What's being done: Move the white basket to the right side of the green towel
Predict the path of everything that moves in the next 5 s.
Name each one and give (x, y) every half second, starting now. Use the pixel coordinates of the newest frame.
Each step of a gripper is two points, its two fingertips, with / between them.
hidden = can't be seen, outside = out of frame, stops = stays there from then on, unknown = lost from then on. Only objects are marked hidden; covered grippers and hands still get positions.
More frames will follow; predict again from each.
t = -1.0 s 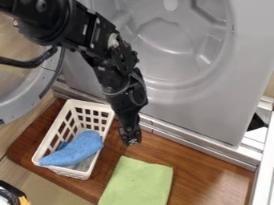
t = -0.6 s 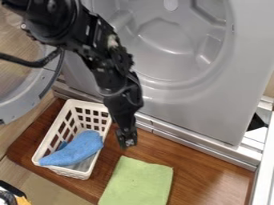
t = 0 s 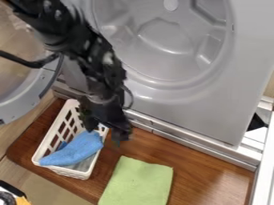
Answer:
white plastic basket: (74, 139) (74, 139) (74, 139) (73, 138) (72, 136) (78, 137) (111, 148) (144, 160) (177, 172) (182, 175) (186, 177)
blue cloth: (75, 150) (75, 150) (75, 150) (73, 149) (70, 146) (73, 147) (105, 160) (136, 174) (167, 187) (170, 187) (173, 188)
black robot gripper: (90, 131)/(116, 146) (94, 133)/(122, 148) (86, 136)/(113, 149) (84, 136)/(106, 147) (85, 134)/(100, 142) (93, 135)/(101, 141) (124, 147)/(133, 154) (154, 160)/(164, 168) (185, 172)/(196, 181) (187, 174)/(202, 184) (180, 173)/(208, 190)

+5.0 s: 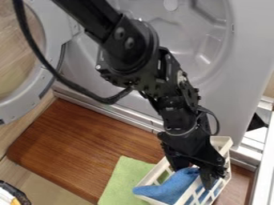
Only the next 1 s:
white plastic basket: (186, 177) (205, 185) (208, 187)
blue cloth: (173, 188) (201, 201) (207, 203)
black robot gripper: (180, 173)/(208, 190) (177, 166)/(210, 184) (176, 149)/(210, 165)

